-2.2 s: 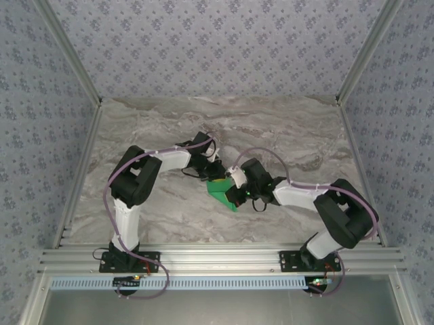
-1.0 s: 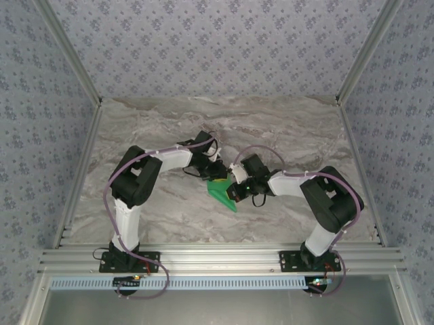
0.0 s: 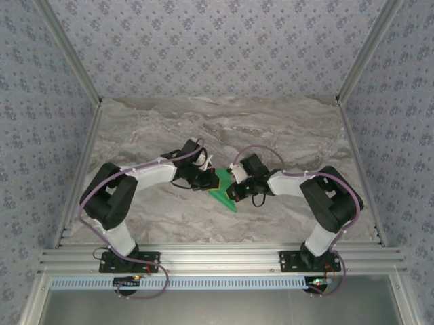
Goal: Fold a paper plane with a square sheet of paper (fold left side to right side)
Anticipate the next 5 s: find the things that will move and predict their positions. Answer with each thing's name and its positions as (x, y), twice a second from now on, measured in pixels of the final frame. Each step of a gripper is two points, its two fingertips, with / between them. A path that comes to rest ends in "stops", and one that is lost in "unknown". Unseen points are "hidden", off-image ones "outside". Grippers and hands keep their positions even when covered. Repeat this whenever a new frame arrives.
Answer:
robot's left gripper: (218, 187)/(219, 187) (220, 194)/(220, 194) (220, 195)/(220, 195) (220, 195)/(220, 195) (220, 195)/(220, 195) (220, 195)/(220, 195) (220, 195)/(220, 195) (220, 195)/(220, 195) (221, 195)/(221, 195) (220, 194)/(220, 194) (227, 204)/(227, 204)
robot's right gripper: (227, 196)/(227, 196) (227, 196)/(227, 196) (227, 195)/(228, 195) (228, 191)/(231, 190) (226, 204)/(228, 204) (227, 207)/(229, 207) (230, 211)/(232, 211) (241, 216)/(241, 216) (234, 209)/(234, 209) stops

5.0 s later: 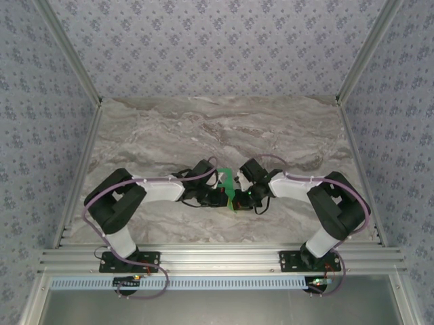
robot's left gripper: (227, 204)/(227, 204) (228, 205)/(228, 205) (227, 204)/(227, 204) (220, 199)/(220, 199) (208, 190)/(208, 190) (192, 187)/(195, 186) (203, 191)/(210, 188) (212, 186)/(218, 183) (214, 183)/(220, 180) (215, 182)/(220, 179) (210, 181)/(218, 177)
robot's right gripper: (234, 210)/(234, 210) (234, 210)/(234, 210) (235, 210)/(235, 210) (235, 210)/(235, 210) (234, 209)/(234, 209) (234, 202)/(240, 201) (226, 202)/(237, 195) (224, 203)/(235, 195) (224, 207)/(235, 197) (224, 203)/(232, 196) (227, 200)/(229, 199)

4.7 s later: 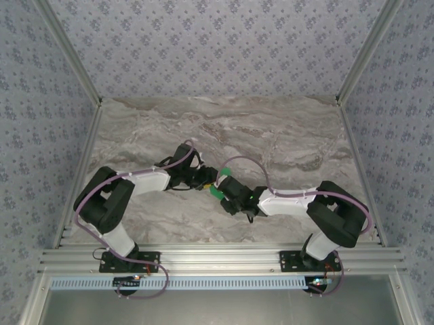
robot's left gripper: (214, 183)/(220, 180) (205, 176)/(213, 171) (204, 190)/(211, 186) (212, 193)/(218, 191) (216, 191)/(222, 188) (218, 189)/(224, 186) stops
robot's right gripper: (226, 201)/(231, 197) (227, 200)/(228, 199) (228, 200)/(228, 200) (230, 198)/(230, 198) (232, 197)/(232, 197) (232, 197)/(232, 197) (233, 198)/(233, 198) (233, 197)/(234, 197) (231, 189)/(234, 190) (231, 189)/(233, 190) (235, 190)/(235, 190)

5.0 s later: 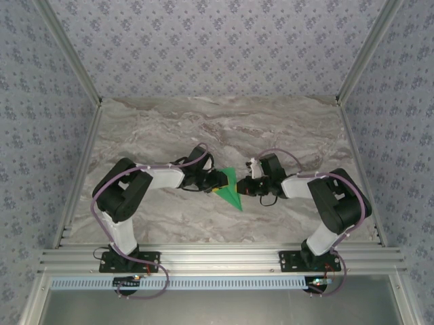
robot's left gripper: (221, 187)/(227, 185) (221, 188)/(227, 185) (221, 188)/(227, 185) (220, 187)/(227, 185) (224, 177)/(228, 175) (229, 179)/(232, 178) (227, 182)/(230, 181) stops
robot's right gripper: (235, 190)/(235, 190) (236, 190)/(236, 190) (237, 190)/(237, 190) (237, 191)/(237, 191) (236, 191)/(236, 191) (235, 191)/(235, 191) (234, 191)/(235, 191) (234, 185)/(237, 185) (231, 201)/(233, 201) (231, 204)/(234, 204) (232, 206)/(234, 206)

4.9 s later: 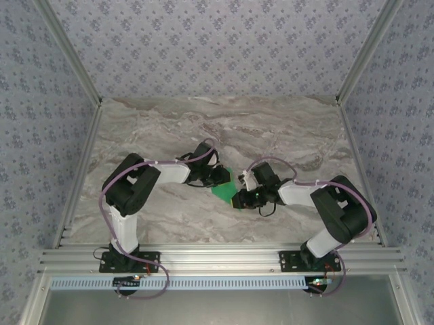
robot's left gripper: (227, 182)/(229, 181) (227, 183)/(229, 182) (227, 183)/(229, 182) (227, 183)/(229, 182) (226, 183)/(229, 182) (231, 186)/(233, 186) (236, 196)/(236, 196) (234, 196)/(234, 196) (228, 189)/(229, 189) (219, 177)/(220, 176) (214, 171)/(215, 171)
robot's right gripper: (231, 206)/(234, 206) (234, 210)/(235, 210) (239, 216)/(240, 216) (236, 204)/(236, 204) stops

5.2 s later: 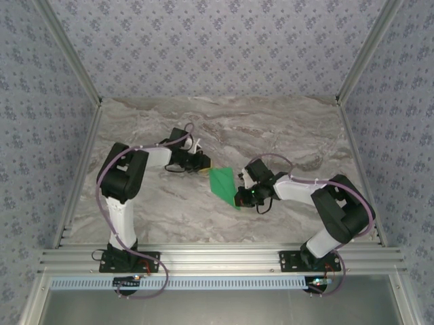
robot's left gripper: (210, 167)/(211, 166) (213, 168)/(215, 168) (225, 187)/(226, 187) (225, 188)/(226, 188) (220, 180)/(221, 181) (214, 174)/(215, 174) (208, 166)/(209, 166) (190, 158)/(196, 157) (200, 177)/(207, 175) (214, 176)/(221, 173) (215, 177)/(222, 175)
robot's right gripper: (236, 205)/(236, 205) (236, 205)/(236, 205) (236, 205)/(236, 205) (236, 205)/(236, 205) (236, 206)/(236, 206) (236, 206)/(236, 206) (236, 206)/(236, 206) (234, 204)/(235, 204) (237, 187)/(249, 186) (247, 190)/(260, 190) (252, 191)/(265, 191)

